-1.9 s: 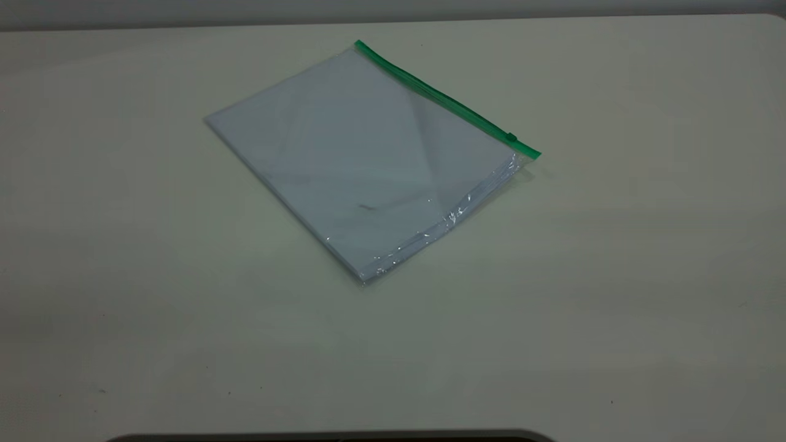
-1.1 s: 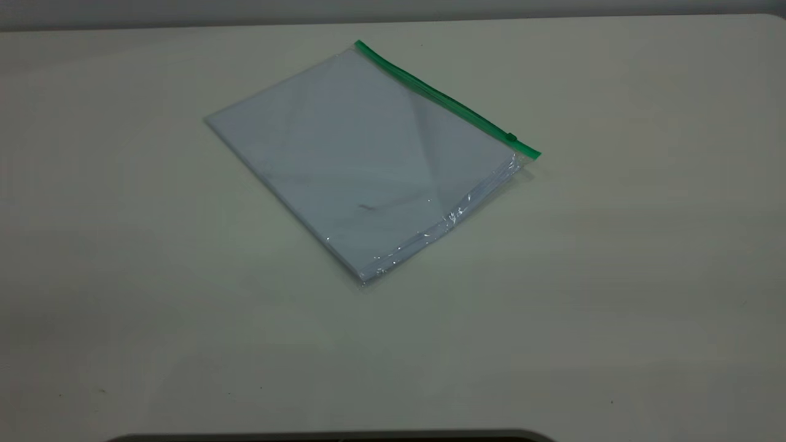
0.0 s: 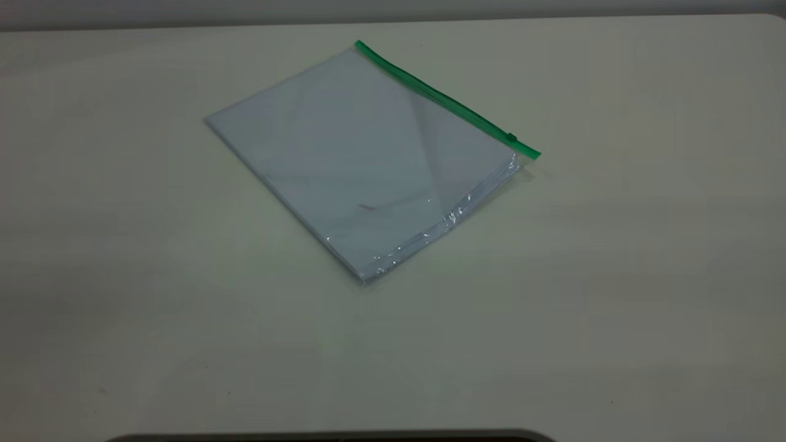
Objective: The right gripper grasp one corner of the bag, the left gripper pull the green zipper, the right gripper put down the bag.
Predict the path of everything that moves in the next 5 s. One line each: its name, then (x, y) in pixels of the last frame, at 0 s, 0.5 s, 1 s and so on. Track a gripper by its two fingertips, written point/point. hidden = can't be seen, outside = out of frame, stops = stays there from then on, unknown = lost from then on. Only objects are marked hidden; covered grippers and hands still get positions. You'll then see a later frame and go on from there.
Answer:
clear plastic bag with green zipper: (366, 156) (366, 156) (366, 156) (366, 156) (366, 156) (366, 156) (366, 156) (366, 156) (367, 155) (359, 168) (349, 170)
robot's left gripper: outside outside outside outside outside outside outside outside outside outside outside/(360, 17)
robot's right gripper: outside outside (670, 90)/(721, 95) (548, 133)/(583, 140) (542, 139)/(565, 151) (510, 146)/(530, 161) (502, 154)/(513, 160) (498, 160)/(503, 162) (501, 85)/(502, 85) (455, 118)/(456, 118) (459, 101)/(459, 100)

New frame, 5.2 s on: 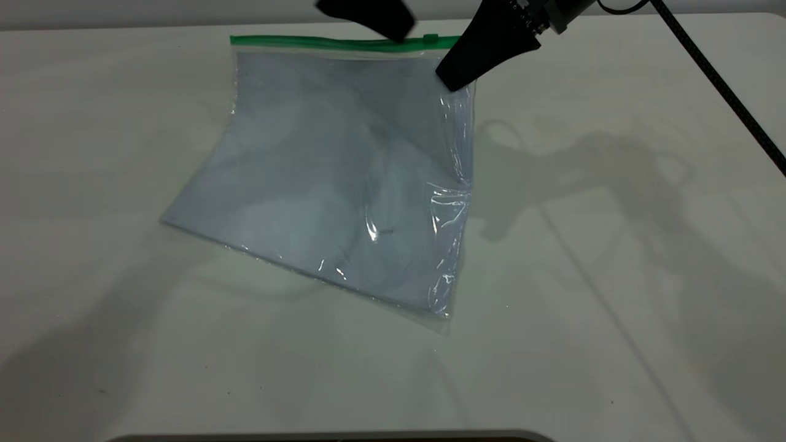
clear plastic bag with green zipper: (345, 166) (349, 169) (349, 169) (349, 169) (355, 167) (376, 157) (382, 145) (388, 135) (406, 127) (424, 138) (441, 161)
robot's left gripper: (387, 13)/(413, 30) (435, 16)/(455, 34) (441, 39)/(459, 56) (445, 42)/(453, 50) (447, 47)/(449, 49) (440, 33)/(442, 36) (389, 19)/(392, 21) (322, 16)/(325, 18) (250, 15)/(252, 18) (246, 14)/(254, 21) outside
robot's right gripper: (450, 78)/(450, 78) (455, 83)/(455, 82) (455, 83)/(455, 83) (455, 83)/(455, 83) (462, 80)/(462, 80) (485, 54)/(485, 54) (497, 30)/(498, 31) (522, 20)/(522, 20) (560, 17)/(560, 18) (566, 24)/(566, 24) (564, 10)/(573, 13)

